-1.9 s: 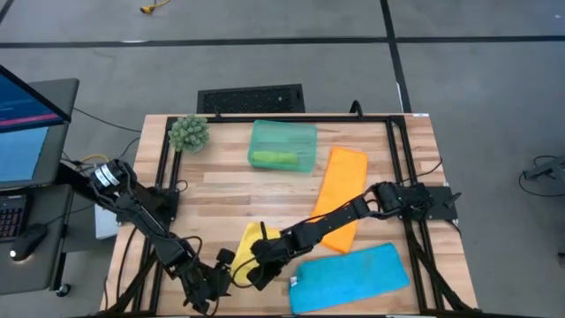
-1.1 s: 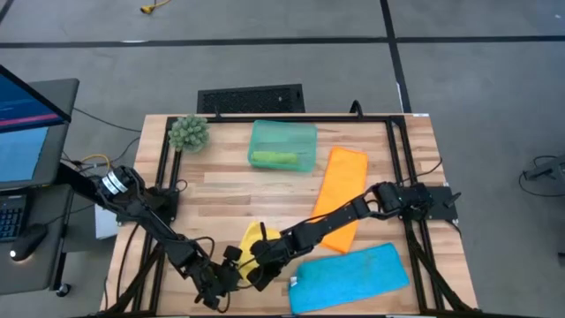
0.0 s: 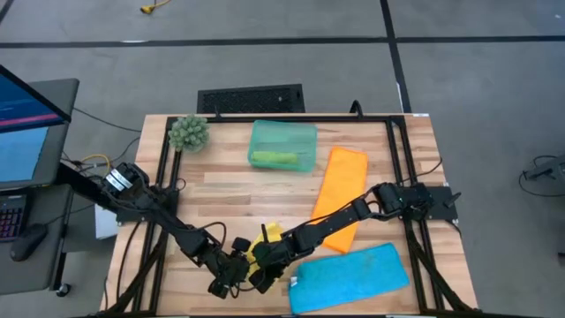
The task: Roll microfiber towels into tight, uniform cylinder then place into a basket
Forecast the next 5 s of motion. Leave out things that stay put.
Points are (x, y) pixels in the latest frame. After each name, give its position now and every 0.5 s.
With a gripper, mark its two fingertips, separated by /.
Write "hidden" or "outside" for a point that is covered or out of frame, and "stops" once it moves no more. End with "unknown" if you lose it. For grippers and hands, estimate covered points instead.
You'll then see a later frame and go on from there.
yellow microfiber towel: (264, 252) (267, 252) (273, 252) (275, 252) (276, 252) (276, 252) (276, 252) (275, 251) (275, 250) (274, 250) (271, 247)
robot's left gripper: (250, 272)/(246, 281) (250, 271)/(246, 281) (251, 272)/(247, 281) (258, 262)/(255, 271) (260, 261)/(255, 269) (261, 257)/(257, 266) (261, 256)/(257, 265) (257, 256)/(253, 264) (258, 256)/(255, 265) (260, 256)/(256, 265) (262, 260)/(257, 269)
robot's right gripper: (259, 286)/(262, 283) (258, 289)/(264, 281) (265, 284)/(271, 275) (267, 287)/(272, 278) (275, 285)/(278, 274) (265, 282)/(267, 274) (268, 279)/(268, 278) (265, 275)/(265, 275) (276, 257)/(276, 257) (290, 256)/(290, 256) (286, 250)/(286, 250)

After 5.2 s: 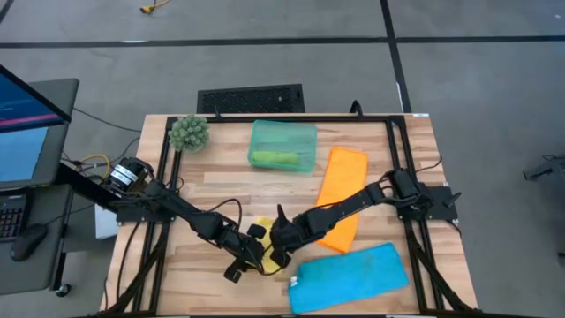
robot's left gripper: (262, 260)/(257, 269) (264, 254)/(260, 263) (263, 250)/(259, 259) (256, 273)/(252, 282) (261, 264)/(258, 274) (263, 254)/(261, 264) (262, 256)/(259, 265) (262, 257)/(259, 266) (262, 255)/(259, 264) (265, 251)/(263, 260) (265, 250)/(263, 259)
robot's right gripper: (284, 242)/(284, 242) (279, 237)/(279, 237) (279, 237)/(279, 237) (279, 238)/(279, 238) (280, 240)/(280, 240) (279, 239)/(279, 238) (285, 236)/(285, 235) (289, 269)/(290, 267) (285, 280)/(284, 269) (281, 265)/(277, 252) (283, 262)/(279, 251)

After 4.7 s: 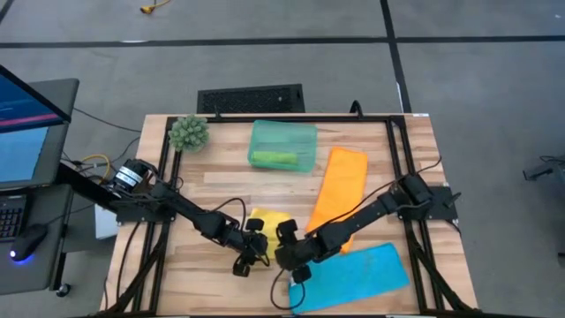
yellow microfiber towel: (269, 236) (269, 236) (267, 234) (263, 230) (262, 228) (261, 241) (260, 250) (264, 244) (270, 246) (277, 251) (279, 251)
robot's left gripper: (265, 251)/(263, 260) (266, 251)/(263, 260) (264, 251)/(261, 260) (262, 251)/(260, 260) (256, 243)/(253, 252) (251, 225)/(249, 234) (242, 238)/(240, 247) (240, 254)/(236, 263) (249, 258)/(245, 267) (257, 251)/(253, 260) (260, 251)/(255, 259)
robot's right gripper: (282, 258)/(279, 246) (282, 263)/(278, 252) (280, 255)/(278, 246) (278, 244)/(278, 237) (278, 241)/(278, 241) (277, 257)/(277, 257) (275, 269)/(275, 269) (273, 263)/(273, 263) (270, 262)/(270, 262) (272, 266)/(273, 266) (272, 267)/(274, 264)

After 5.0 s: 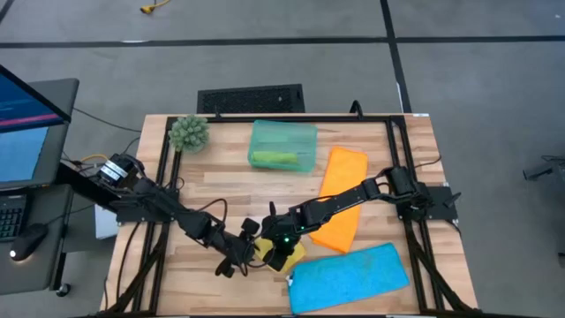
robot's left gripper: (260, 251)/(255, 259) (261, 249)/(256, 257) (262, 248)/(258, 256) (267, 241)/(263, 249) (271, 243)/(267, 251) (272, 243)/(268, 251) (271, 243)/(271, 252) (270, 241)/(270, 249) (271, 239)/(270, 248) (258, 233)/(255, 242) (262, 242)/(257, 250)
robot's right gripper: (272, 267)/(274, 264) (275, 252)/(278, 248) (286, 245)/(290, 240) (281, 247)/(285, 243) (278, 247)/(282, 243) (285, 245)/(289, 241) (286, 248)/(289, 242) (277, 260)/(280, 254) (282, 260)/(286, 255) stops

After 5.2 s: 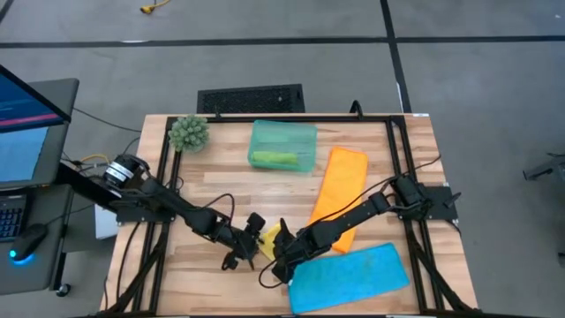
yellow microfiber towel: (277, 246) (280, 248) (280, 249) (278, 252) (274, 254) (271, 253) (268, 249) (265, 246) stops
robot's left gripper: (264, 243)/(260, 251) (268, 241)/(263, 249) (265, 246)/(264, 246) (257, 251)/(257, 251) (253, 257)/(253, 258) (254, 251)/(254, 251) (253, 250)/(253, 250) (248, 247)/(248, 247) (250, 243)/(250, 243) stops
robot's right gripper: (283, 263)/(287, 258) (282, 266)/(285, 261) (281, 264)/(284, 258) (281, 262)/(283, 256) (292, 251)/(294, 244) (296, 265)/(298, 258) (288, 271)/(289, 263) (283, 252)/(284, 245) (277, 257)/(277, 246) (271, 257)/(271, 245) (273, 248)/(274, 243)

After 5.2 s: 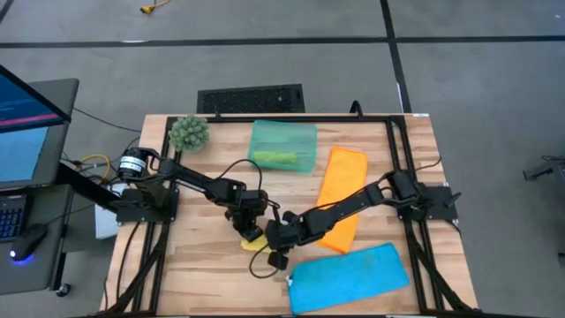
robot's left gripper: (251, 240)/(252, 241) (250, 232)/(253, 236) (248, 220)/(246, 228) (250, 236)/(247, 245) (259, 243)/(256, 251) (261, 243)/(259, 252) (263, 239)/(261, 248) (265, 232)/(264, 241) stops
robot's right gripper: (272, 244)/(273, 241) (274, 245)/(275, 243) (275, 244)/(276, 242) (275, 244)/(276, 242) (274, 244)/(276, 242) (275, 248)/(277, 243) (275, 248)/(277, 242) (275, 249)/(277, 242) (283, 247)/(285, 240) (305, 243)/(307, 236) (286, 256)/(290, 251)

